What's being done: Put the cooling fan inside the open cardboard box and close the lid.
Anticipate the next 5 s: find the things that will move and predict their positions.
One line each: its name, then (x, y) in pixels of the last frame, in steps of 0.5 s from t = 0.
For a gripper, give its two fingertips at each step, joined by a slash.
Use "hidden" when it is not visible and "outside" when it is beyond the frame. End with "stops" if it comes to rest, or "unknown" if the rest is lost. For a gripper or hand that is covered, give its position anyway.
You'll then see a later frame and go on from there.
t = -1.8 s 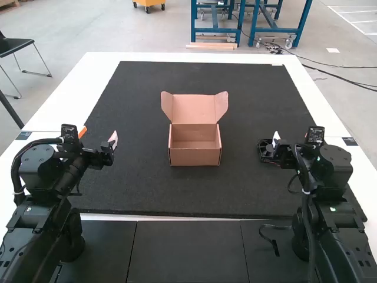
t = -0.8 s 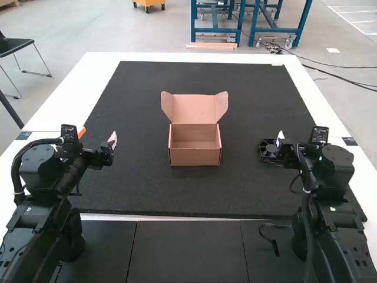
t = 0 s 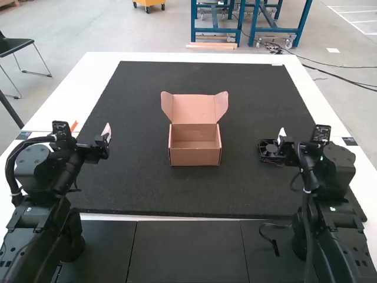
robot's left gripper: (77, 126)/(107, 127) (63, 115)/(95, 114) (64, 92)/(96, 90) (87, 96)/(114, 98) (109, 105)/(133, 110) (118, 101)/(142, 104) (137, 109)/(158, 113) (142, 106)/(162, 112) (142, 106)/(162, 111) (141, 100)/(162, 105) (140, 99)/(162, 104)
robot's right gripper: (284, 132)/(313, 134) (294, 117)/(325, 120) (298, 98)/(330, 101) (289, 100)/(317, 106) (289, 102)/(319, 107) (283, 120)/(311, 123) (289, 132)/(316, 136) (284, 133)/(309, 137) (292, 138)/(317, 143) (291, 146)/(315, 151) (283, 147)/(307, 151)

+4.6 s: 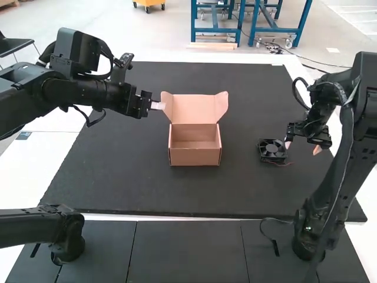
black cooling fan: (272, 150) (272, 150) (272, 150) (272, 150) (273, 150) (274, 145) (270, 135) (252, 139) (218, 152) (206, 156) (194, 138)
robot's left gripper: (141, 100)/(162, 105) (140, 97)/(161, 102) (140, 96)/(161, 99) (140, 94)/(161, 97) (140, 90)/(162, 93) (140, 91)/(162, 94) (133, 97)/(157, 101) (126, 110)/(150, 116) (125, 112)/(149, 119) (124, 109)/(148, 119) (124, 111)/(147, 123)
robot's right gripper: (288, 147)/(313, 151) (283, 147)/(307, 151) (282, 149)/(306, 153) (281, 151)/(304, 155) (285, 151)/(291, 152) (286, 150)/(286, 150) (288, 130)/(288, 130) (266, 142)/(266, 142) (234, 153)/(234, 153) (220, 156)/(220, 156) (206, 138)/(206, 138)

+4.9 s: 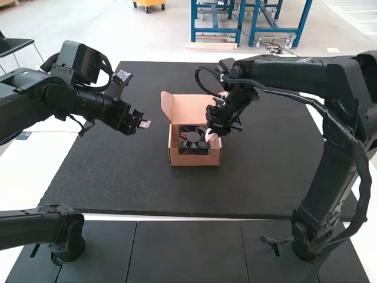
black cooling fan: (194, 140) (194, 130) (196, 128) (194, 137) (192, 146) stops
robot's left gripper: (124, 111)/(147, 123) (123, 113)/(146, 125) (123, 113)/(146, 125) (124, 110)/(147, 122) (124, 108)/(147, 120) (125, 101)/(149, 112) (116, 93)/(141, 99) (121, 99)/(146, 104) (125, 100)/(148, 105) (128, 93)/(151, 98) (131, 92)/(154, 97)
robot's right gripper: (208, 139)/(208, 139) (204, 129)/(204, 129) (209, 127)/(209, 127) (208, 136)/(208, 136) (199, 137)/(210, 137) (192, 116)/(213, 116) (213, 97)/(235, 93) (217, 107)/(239, 103) (219, 104)/(241, 101) (215, 100)/(236, 98) (211, 96)/(232, 94)

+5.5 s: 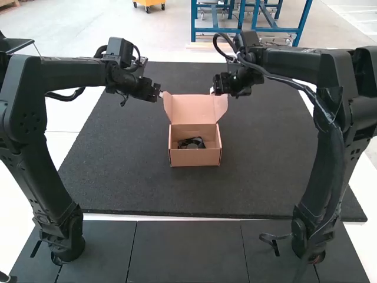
robot's left gripper: (139, 92)/(161, 95) (142, 92)/(164, 96) (145, 92)/(167, 96) (147, 93)/(168, 97) (147, 90)/(168, 94) (129, 83)/(153, 84) (134, 93)/(157, 96) (135, 93)/(159, 96) (137, 96)/(160, 99) (144, 101)/(167, 106) (143, 108)/(165, 112)
robot's right gripper: (213, 94)/(230, 93) (219, 98)/(227, 98) (222, 95)/(226, 95) (223, 94)/(223, 94) (219, 95)/(219, 95) (219, 96)/(219, 96) (219, 96)/(219, 96) (215, 99)/(215, 99) (215, 103)/(215, 103) (216, 110)/(216, 110) (217, 113)/(217, 113)

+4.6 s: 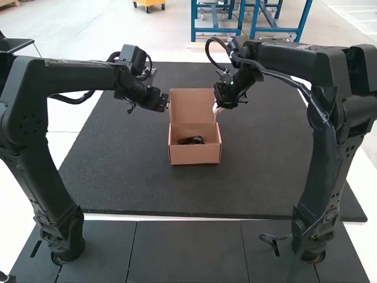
brown cardboard box: (194, 127) (194, 129) (194, 129) (194, 130) (194, 132) (195, 133) (196, 133) (196, 134) stops
robot's left gripper: (144, 103)/(166, 107) (143, 108)/(165, 113) (142, 113)/(164, 118) (144, 114)/(166, 118) (146, 119)/(167, 123) (149, 120)/(170, 123) (151, 121)/(172, 125) (150, 121)/(171, 125) (149, 122)/(170, 126) (138, 118)/(161, 123) (127, 101)/(151, 104)
robot's right gripper: (216, 111)/(216, 111) (217, 113)/(217, 113) (219, 116)/(219, 116) (219, 122)/(219, 122) (219, 128)/(219, 128) (219, 123)/(219, 123) (222, 130)/(222, 130) (223, 134)/(223, 134) (224, 141)/(224, 141) (217, 142)/(228, 141) (214, 106)/(233, 104)

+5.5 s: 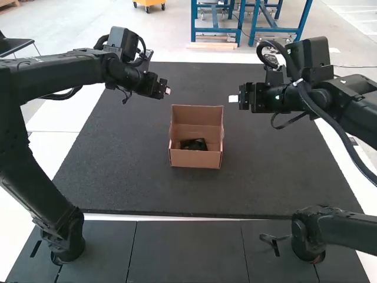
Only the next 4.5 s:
brown cardboard box: (196, 137) (196, 140) (196, 143) stops
robot's left gripper: (145, 88)/(168, 92) (154, 99)/(176, 104) (154, 114)/(175, 121) (153, 130)/(173, 137) (152, 134)/(172, 142) (141, 103)/(165, 111) (112, 82)/(140, 81) (93, 98)/(122, 97) (82, 111)/(111, 110) (86, 120)/(115, 122)
robot's right gripper: (234, 99)/(256, 98) (238, 97)/(260, 96) (239, 96)/(262, 95) (241, 96)/(264, 95) (241, 96)/(264, 95) (241, 97)/(265, 97) (257, 77)/(284, 80) (273, 99)/(301, 102) (270, 116)/(297, 118) (270, 126)/(297, 125)

